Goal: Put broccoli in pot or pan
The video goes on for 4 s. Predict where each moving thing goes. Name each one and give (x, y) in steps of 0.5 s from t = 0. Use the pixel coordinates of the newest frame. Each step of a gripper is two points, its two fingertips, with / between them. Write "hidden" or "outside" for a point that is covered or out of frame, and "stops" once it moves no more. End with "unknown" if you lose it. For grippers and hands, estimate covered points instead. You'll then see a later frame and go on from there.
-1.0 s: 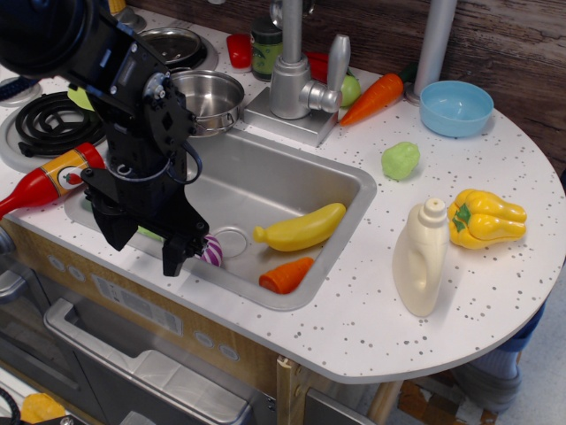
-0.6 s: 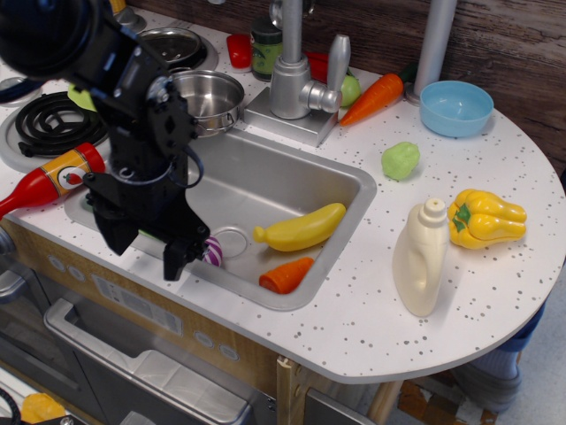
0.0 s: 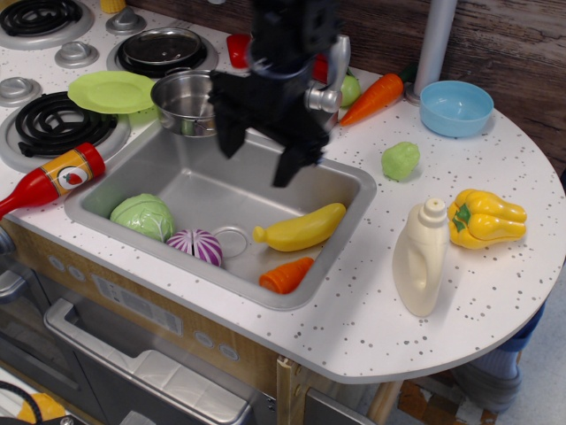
light green toy broccoli: (401, 160) (401, 160) (401, 160) (400, 160) (397, 158) (372, 147) (294, 73) (219, 51) (206, 93)
black robot gripper: (228, 157)/(279, 186) (342, 146)/(395, 173) (381, 136)/(429, 162) (381, 138)/(423, 164) (374, 153)/(413, 176) (353, 145)/(385, 165) (275, 71)/(306, 94) (203, 52)/(234, 74) (187, 64)/(222, 91)

